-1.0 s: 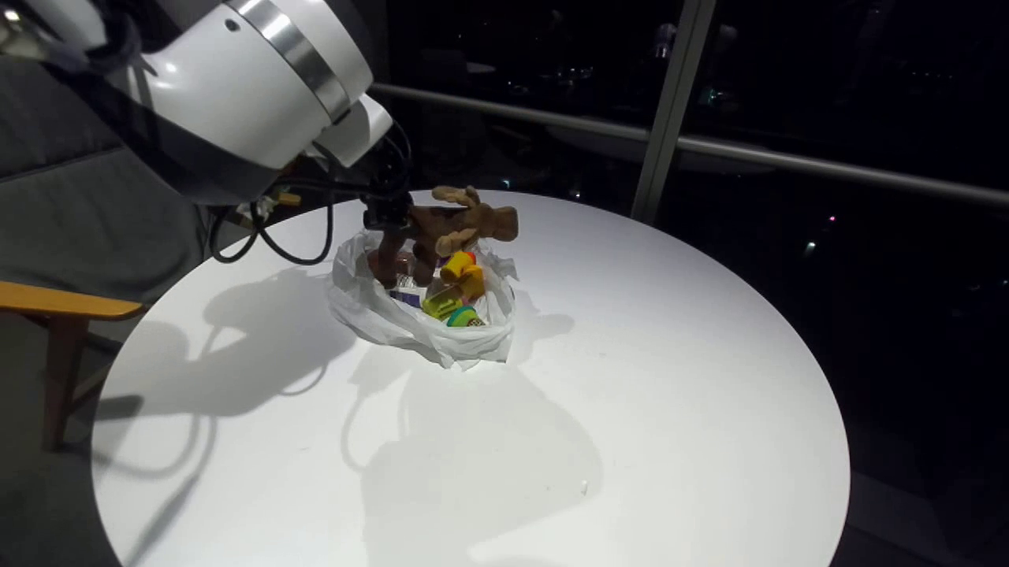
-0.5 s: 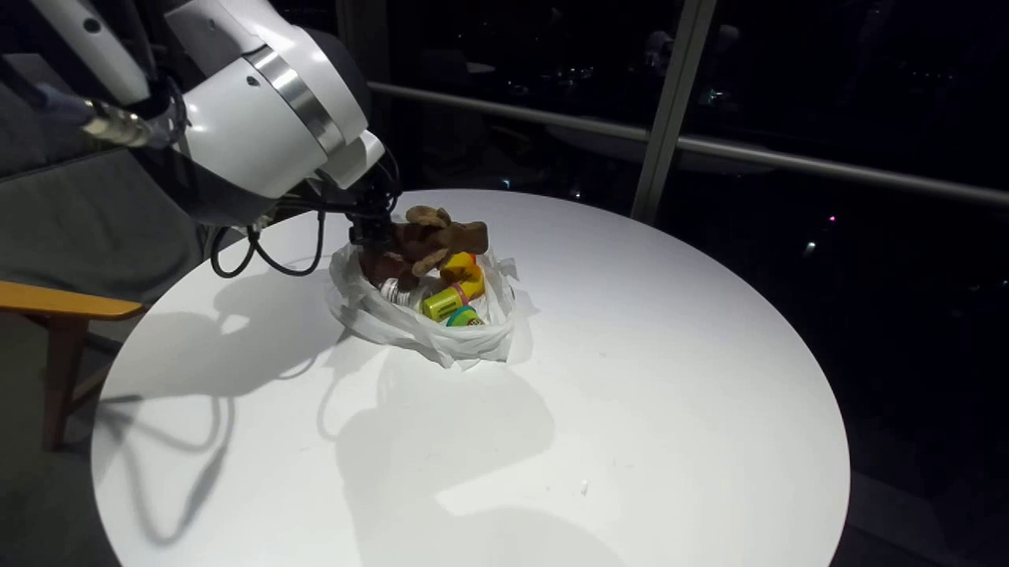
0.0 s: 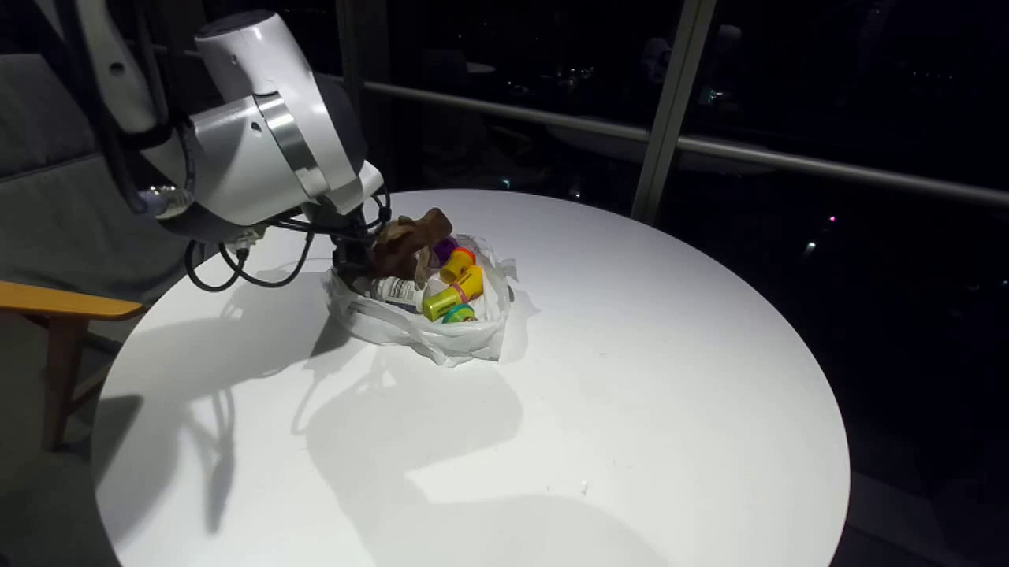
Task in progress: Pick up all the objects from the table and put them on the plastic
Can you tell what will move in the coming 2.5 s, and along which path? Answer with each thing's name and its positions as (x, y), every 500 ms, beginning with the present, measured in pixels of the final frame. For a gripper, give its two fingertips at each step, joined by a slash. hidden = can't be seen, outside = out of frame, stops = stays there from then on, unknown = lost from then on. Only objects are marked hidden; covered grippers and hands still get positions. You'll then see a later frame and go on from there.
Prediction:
gripper: (366, 270)/(366, 264) (364, 293)/(365, 279) (324, 243)/(333, 212) (228, 196)/(272, 183) (69, 120)/(178, 160) (80, 135)/(186, 173)

